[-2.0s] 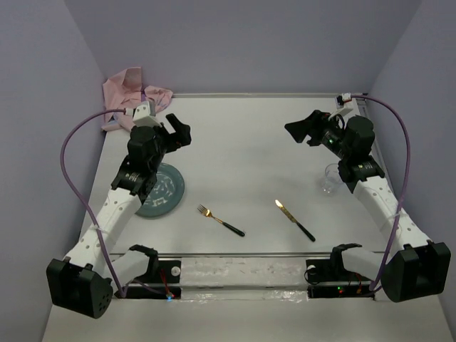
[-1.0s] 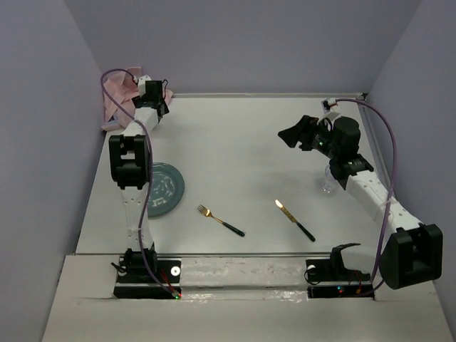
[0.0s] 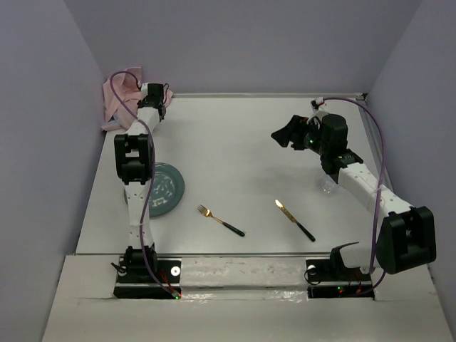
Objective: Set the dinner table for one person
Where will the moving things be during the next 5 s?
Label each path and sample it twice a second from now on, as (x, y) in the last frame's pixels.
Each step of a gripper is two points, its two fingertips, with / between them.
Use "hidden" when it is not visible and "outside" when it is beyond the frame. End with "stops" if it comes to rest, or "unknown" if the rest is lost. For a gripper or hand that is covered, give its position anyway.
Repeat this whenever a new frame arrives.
pink cloth placemat: (129, 99) (147, 104) (217, 130) (249, 133) (244, 135) (245, 135) (245, 135) (246, 125) (247, 93) (244, 92) (240, 123)
robot's left gripper: (148, 121)/(149, 121) (164, 117)/(164, 117) (227, 84)/(227, 84) (217, 87)/(217, 87) (195, 89)/(212, 86) (188, 122)/(200, 118) (206, 146)/(217, 142) (216, 140)/(216, 140) (205, 81)/(205, 81) (165, 104)/(188, 95) (170, 142)/(190, 133)
robot's right gripper: (271, 134)/(284, 135) (270, 133)/(282, 133) (273, 130)/(287, 131) (270, 136)/(286, 138) (275, 151)/(290, 154) (277, 158)/(291, 161) (279, 157)/(288, 159) (283, 159)/(283, 159) (287, 104)/(287, 104) (283, 116)/(283, 116) (282, 162)/(291, 162)

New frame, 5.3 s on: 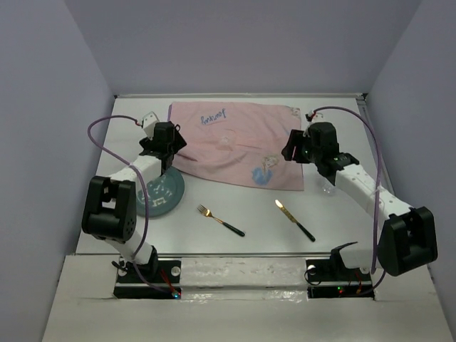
teal plate: (155, 190) (155, 190) (155, 190) (150, 191) (143, 203) (142, 207) stops
robot's left gripper: (162, 150)/(178, 139) (160, 174)/(172, 165) (154, 146)/(166, 136) (151, 144)/(164, 134) (144, 146)/(157, 136) (151, 155)/(158, 147) (156, 159)/(162, 152) (160, 157)/(160, 156) (158, 156)/(158, 156) (160, 166)/(160, 166) (158, 168)/(162, 163)
robot's right gripper: (282, 151)/(293, 152) (256, 156)/(258, 155) (187, 178)/(195, 175) (176, 186)/(180, 185) (166, 201)/(171, 198) (186, 181)/(195, 177) (252, 144)/(261, 145) (285, 137)/(298, 141) (294, 134)/(307, 139) (298, 135)/(299, 135) (302, 133)/(308, 135)

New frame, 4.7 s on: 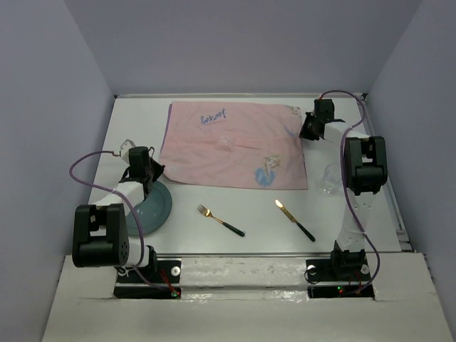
pink cloth placemat: (234, 145) (234, 145) (234, 145) (234, 145) (233, 147) (229, 153) stops
teal plate: (142, 207) (142, 207) (142, 207) (142, 207) (142, 207) (142, 207) (142, 207) (141, 207) (143, 200) (150, 185) (202, 130)
robot's left gripper: (160, 166)/(160, 166) (155, 164)/(162, 157) (148, 132)/(157, 126) (152, 137)/(164, 133) (150, 139)/(162, 137) (150, 139)/(163, 137) (147, 139)/(160, 137) (140, 140)/(153, 137) (140, 140)/(153, 137) (132, 142)/(145, 138) (134, 141)/(148, 138)
robot's right gripper: (301, 136)/(301, 136) (301, 129)/(309, 132) (247, 139)/(255, 140) (208, 170)/(208, 170) (190, 176)/(190, 176) (187, 188)/(187, 188) (190, 171)/(199, 168) (167, 208)/(177, 206) (161, 207)/(161, 207) (168, 187)/(168, 187) (236, 125)/(236, 125)

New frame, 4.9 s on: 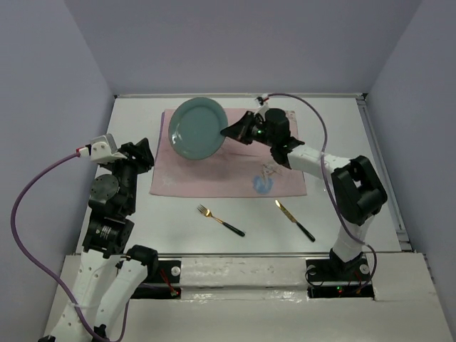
teal plate: (198, 128) (211, 136) (222, 143) (224, 147) stops
clear drinking glass: (334, 178) (334, 178) (334, 178) (334, 178) (334, 178) (334, 178) (334, 178) (334, 178) (330, 140) (293, 114) (289, 115)
robot's left gripper: (132, 142)/(146, 138) (137, 141)/(150, 138) (138, 141)/(152, 138) (138, 141)/(152, 138) (139, 141)/(153, 138) (158, 147)/(176, 150) (175, 159)/(193, 166) (174, 160)/(192, 167) (173, 160)/(192, 166) (169, 157)/(189, 163) (169, 157)/(189, 161)
robot's right gripper: (220, 133)/(220, 133) (241, 134)/(241, 134) (243, 144)/(243, 144) (245, 147)/(247, 149) (248, 153)/(257, 158) (300, 127)/(312, 131) (328, 163)/(340, 168) (328, 173)/(330, 174) (325, 134)/(325, 134) (280, 106)/(280, 106) (278, 107)/(278, 107)

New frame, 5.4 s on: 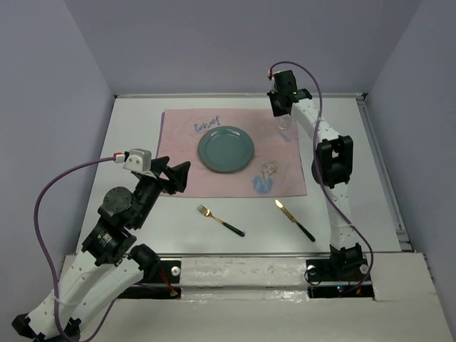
gold fork with dark handle: (221, 220) (221, 220) (221, 220) (221, 220) (218, 220) (188, 192) (188, 157) (186, 148) (185, 152) stops
robot's left gripper: (169, 156)/(189, 161) (169, 156)/(189, 161) (168, 156)/(188, 161) (166, 157)/(186, 161) (165, 156)/(185, 161) (154, 156)/(174, 157) (137, 158)/(158, 156) (138, 158)/(159, 156) (141, 158)/(163, 156) stops
robot's right gripper: (279, 112)/(279, 112) (272, 113)/(285, 109) (225, 164)/(237, 156) (220, 223)/(228, 216) (226, 226)/(227, 225) (194, 203)/(195, 202) (189, 155)/(190, 155) (185, 155)/(187, 155) (186, 158)/(187, 158) (182, 158)/(188, 159) (207, 166)/(213, 166)

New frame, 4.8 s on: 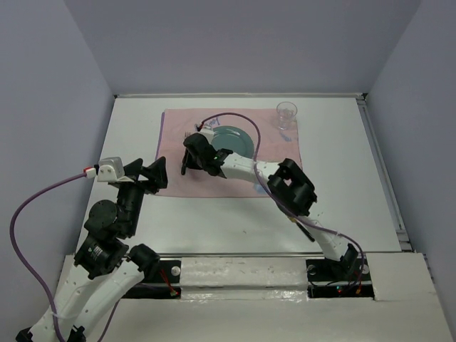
gold knife with dark handle: (295, 220) (295, 220) (295, 220) (295, 220) (289, 221) (276, 191) (267, 148) (264, 149) stops
robot's right gripper: (185, 160)/(191, 161) (256, 201)/(265, 201) (296, 222)/(317, 226) (294, 228)/(309, 229) (292, 233)/(294, 233) (273, 200)/(276, 200) (266, 152)/(268, 152) (264, 156)/(266, 156) (265, 158)/(267, 158) (263, 157)/(269, 157) (261, 143)/(273, 144)

